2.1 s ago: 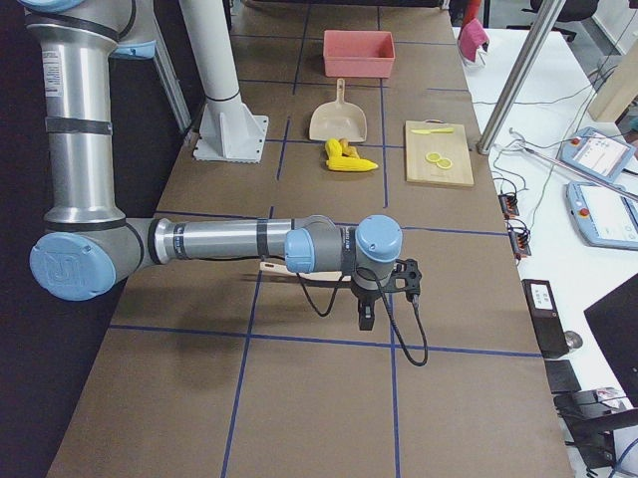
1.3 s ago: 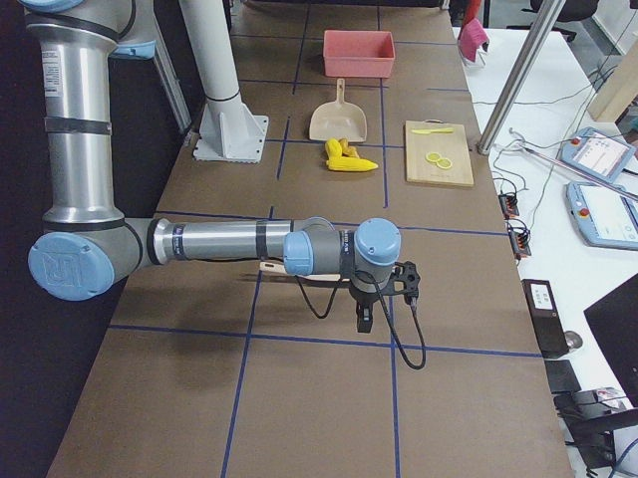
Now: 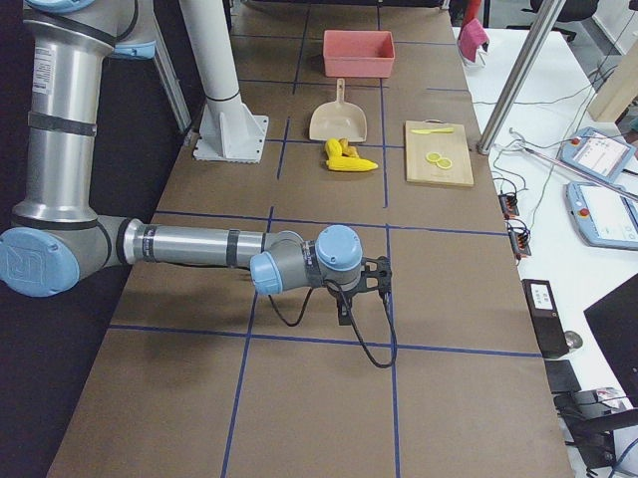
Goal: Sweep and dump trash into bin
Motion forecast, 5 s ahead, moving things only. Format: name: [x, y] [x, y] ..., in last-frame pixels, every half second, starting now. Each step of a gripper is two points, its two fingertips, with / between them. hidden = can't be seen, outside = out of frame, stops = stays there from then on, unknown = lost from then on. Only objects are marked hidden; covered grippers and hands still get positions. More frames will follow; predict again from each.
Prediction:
beige hand brush with black bristles: hidden hidden [314, 275] [314, 275] [314, 275] [315, 264] [317, 251] [324, 226] [331, 204] [335, 193] [335, 190]
robot's left gripper: [379, 1]/[377, 9] [378, 25]/[372, 30] [378, 49]/[368, 53] [379, 58]/[367, 62] [378, 62]/[365, 65] [378, 64]/[365, 67] [379, 68]/[364, 71] [372, 74]/[353, 76] [357, 87]/[337, 88] [350, 95]/[330, 96] [346, 97]/[328, 98]
robot's right gripper: [344, 281]/[345, 314] [322, 249]/[319, 279] [300, 243]/[297, 272] [295, 248]/[291, 274] [292, 253]/[287, 278] [289, 264]/[287, 274] [290, 250]/[289, 258] [299, 221]/[299, 227] [308, 200]/[309, 206] [310, 192]/[311, 199] [309, 191]/[310, 198]

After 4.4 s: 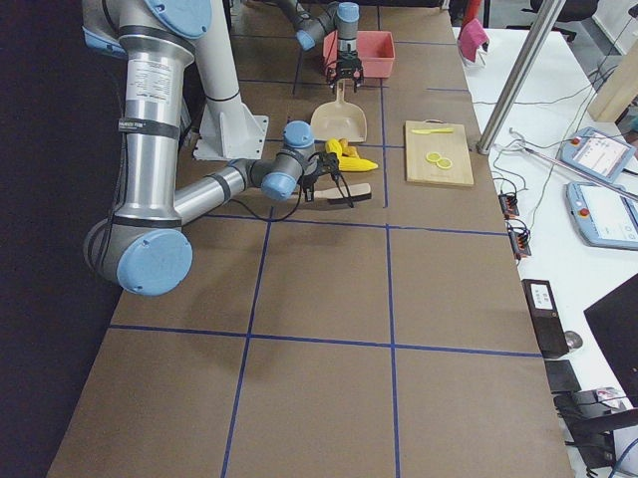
beige hand brush with black bristles: [335, 194] [335, 191] [335, 189] [335, 186] [334, 183] [332, 181] [333, 176] [333, 168] [332, 159] [332, 149] [336, 143]
beige dustpan: [339, 117] [342, 117] [345, 117] [348, 116] [347, 116] [347, 116] [346, 118] [347, 121] [348, 124] [349, 127] [354, 125]
yellow corn cob: [352, 164] [352, 164] [352, 164] [352, 164] [352, 164] [352, 164] [352, 164] [352, 159] [353, 148] [354, 138] [359, 130]
yellow toy potato: [333, 148] [333, 148] [333, 148] [333, 148] [333, 148] [333, 148] [333, 148] [334, 145] [337, 137] [340, 130] [344, 124]
orange-brown ginger root: [349, 150] [349, 150] [349, 150] [349, 150] [349, 150] [349, 150] [349, 150] [350, 146] [353, 138] [355, 130] [360, 123]
robot's left gripper: [351, 93]/[332, 94] [347, 97]/[328, 98] [344, 99]/[330, 99] [342, 98]/[335, 98] [342, 98]/[335, 98] [344, 97]/[337, 97] [343, 98]/[336, 98] [342, 102]/[335, 103] [341, 110]/[333, 111] [341, 112]/[334, 113] [348, 109]/[341, 110]
robot's right gripper: [310, 193]/[311, 199] [310, 192]/[310, 198] [310, 188]/[311, 194] [310, 185]/[311, 191] [308, 181]/[309, 187] [309, 177]/[309, 182] [310, 173]/[310, 178] [308, 162]/[308, 167] [305, 149]/[305, 154] [307, 136]/[307, 142] [310, 134]/[309, 140]

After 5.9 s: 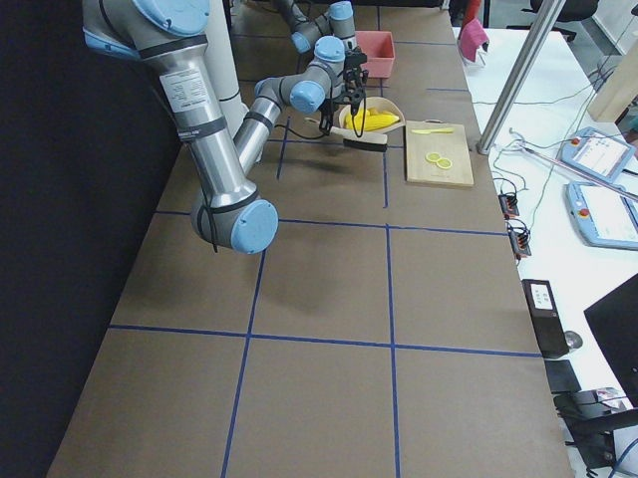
beige hand brush with black bristles: [354, 136] [356, 155] [358, 173] [357, 175] [356, 176] [355, 177] stops
beige dustpan: [369, 113] [381, 70] [392, 30] [386, 25] [381, 21] [380, 17] [383, 14] [386, 10] [393, 16] [381, 51] [360, 89]
yellow corn cob: [373, 122] [382, 78] [392, 36] [386, 32] [381, 29] [372, 33] [362, 44] [351, 55] stops
yellow toy potato: [358, 116] [369, 72] [379, 30] [376, 25] [373, 19] [369, 23] [363, 34] [358, 45] stops
orange-brown ginger root: [373, 113] [382, 70] [392, 29] [390, 24] [389, 19] [386, 24] [381, 39] [377, 53] stops
robot's left gripper: [356, 99]/[349, 101] [371, 62]/[365, 64] [376, 19]/[370, 20] [377, 4]/[371, 5] [380, 0]/[373, 1] outside outside outside outside [383, 31]/[375, 32] [355, 74]/[347, 73]
robot's right gripper: [328, 129]/[326, 134] [333, 153]/[331, 159] [332, 165]/[330, 171] [332, 168]/[330, 173] [331, 169]/[330, 174] [330, 170]/[329, 175] stops

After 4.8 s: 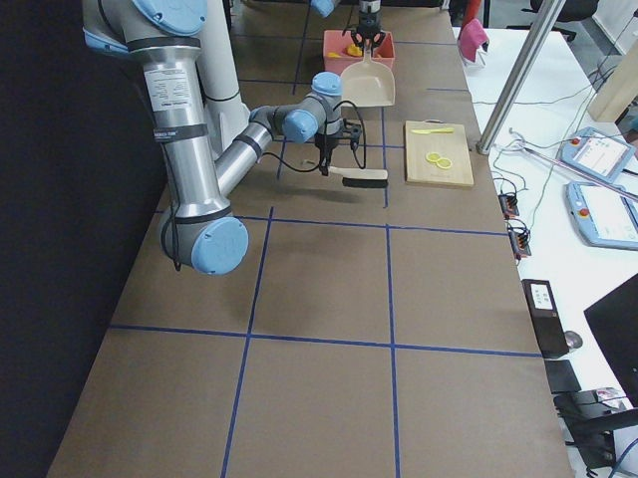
beige hand brush with black bristles: [351, 175] [351, 175] [351, 175] [352, 176] [353, 182] [345, 207] [328, 246] [324, 257] [323, 262] [322, 267] hidden
beige dustpan: [367, 80] [353, 100] [343, 114] stops
robot's left gripper: [368, 58]/[360, 58] [348, 82]/[340, 81] [343, 88]/[335, 88] [350, 86]/[330, 86] [362, 69]/[341, 72] [381, 29]/[364, 36] [386, 10]/[372, 18] [382, 6]/[372, 14] outside/[372, 4] outside outside
robot's right gripper: [326, 169]/[325, 174] [326, 169]/[325, 174] [326, 170]/[326, 176] [327, 170]/[326, 175] [327, 175]/[326, 180] [322, 198]/[321, 204] [302, 238]/[301, 245] [294, 262]/[293, 269] [297, 260]/[295, 273] [312, 257]/[306, 286] [323, 282]/[319, 314]

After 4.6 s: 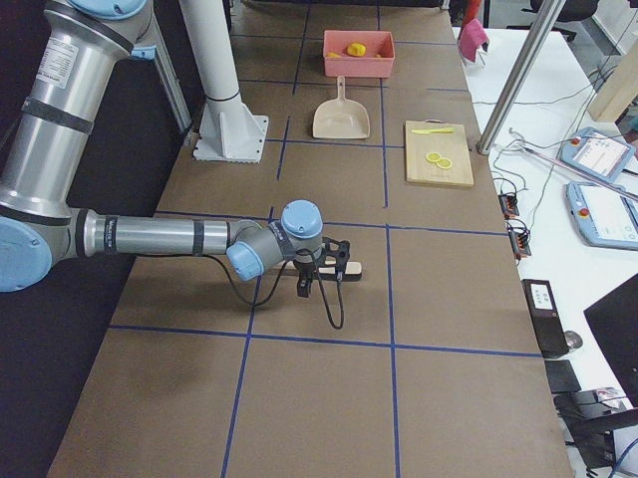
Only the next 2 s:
robot's right gripper: [314, 263]/[308, 292] [325, 286]/[322, 319] [324, 297]/[322, 332] stops

